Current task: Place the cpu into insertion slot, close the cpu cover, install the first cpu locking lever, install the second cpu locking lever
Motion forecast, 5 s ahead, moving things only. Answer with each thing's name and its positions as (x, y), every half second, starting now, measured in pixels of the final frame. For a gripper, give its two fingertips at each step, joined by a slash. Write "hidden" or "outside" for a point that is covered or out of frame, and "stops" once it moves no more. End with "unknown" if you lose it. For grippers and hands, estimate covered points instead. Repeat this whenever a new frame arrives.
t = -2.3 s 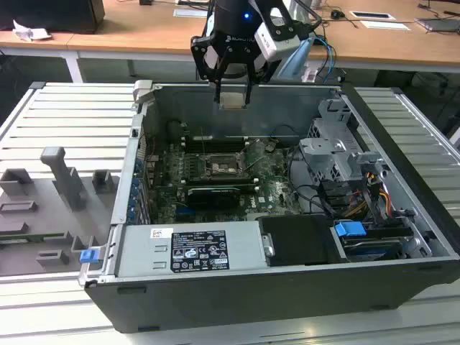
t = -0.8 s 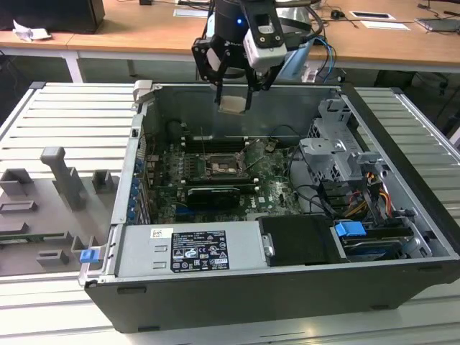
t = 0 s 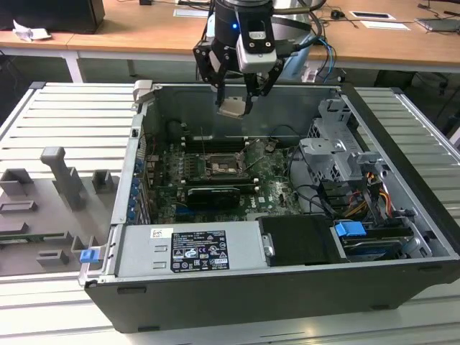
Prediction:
silver CPU chip: (232, 108) (232, 109) (232, 109) (232, 112) (232, 114) (232, 115) (232, 116) (232, 117) (232, 118) stops
gripper: (246, 115)/(222, 109) (246, 116)/(223, 109) (246, 117)/(223, 110) (245, 120)/(223, 113) (245, 121)/(223, 114) (245, 122)/(224, 114) (245, 124)/(225, 114) (245, 126)/(226, 115) (245, 127)/(228, 116) (245, 129)/(229, 117) (245, 131)/(230, 118)

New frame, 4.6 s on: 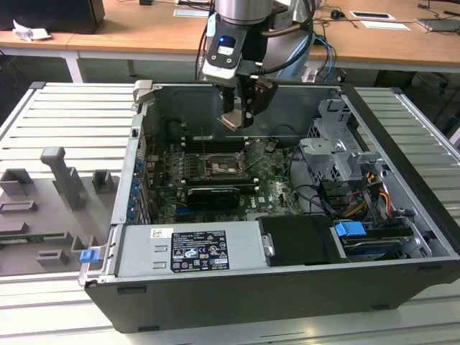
silver CPU chip: (233, 120) (233, 122) (233, 124) (233, 126) (234, 129) (234, 133) (234, 137) (234, 140) (234, 142) stops
gripper: (245, 130)/(229, 117) (245, 132)/(230, 119) (243, 135)/(231, 121) (243, 138)/(233, 124) (242, 140)/(234, 125) (241, 145)/(235, 130) (238, 150)/(234, 134) (237, 153)/(234, 137) (236, 155)/(235, 139) stops

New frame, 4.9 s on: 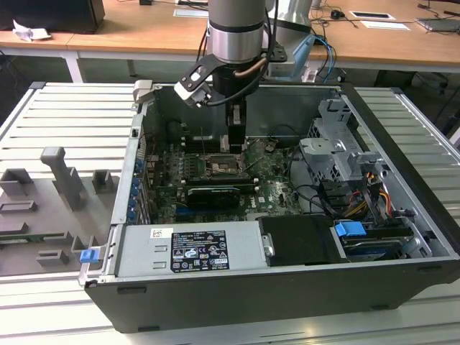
silver CPU chip: (234, 144) (233, 145) (232, 148) (230, 152) (229, 155) (228, 158) (226, 160) (225, 163) stops
gripper: (235, 156)/(235, 140) (235, 157)/(235, 142) (233, 160)/(233, 144) (231, 163)/(231, 148) (231, 167)/(229, 152) (228, 170)/(226, 155) (227, 171)/(225, 156) (226, 173)/(224, 158) stops

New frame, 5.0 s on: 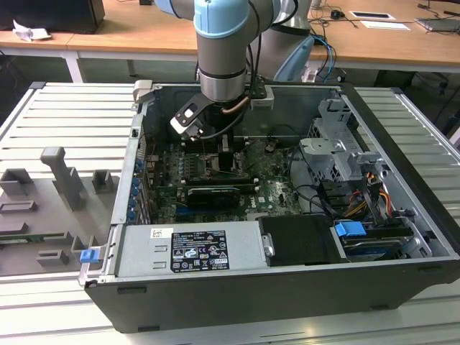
gripper: (225, 175)/(224, 160) (225, 176)/(224, 159) (226, 174)/(224, 158) (225, 170)/(225, 163) (225, 167)/(225, 165) (225, 166)/(225, 165) (225, 165)/(225, 165) (228, 165)/(228, 165) (229, 151)/(229, 151) (240, 148)/(240, 148) (248, 148)/(248, 148)

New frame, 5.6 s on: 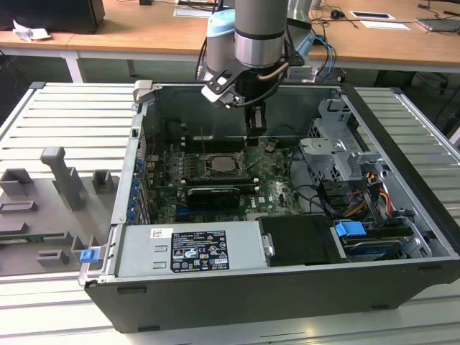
metal CPU socket cover: (252, 155) (252, 155) (252, 155) (252, 155) (252, 155) (247, 154) (238, 156) (226, 163) stops
gripper: (252, 148)/(252, 147) (259, 148)/(259, 147) (267, 147)/(267, 147) (270, 148)/(270, 147) (270, 150)/(270, 150) (264, 150)/(264, 150) (251, 152)/(251, 152) (237, 156)/(237, 156) (231, 157)/(231, 157) stops

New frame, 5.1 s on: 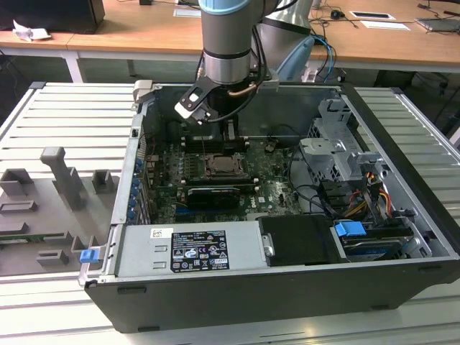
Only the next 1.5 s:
gripper: (228, 157)/(228, 157) (228, 154)/(228, 154) (229, 146)/(229, 146) (229, 144)/(229, 143)

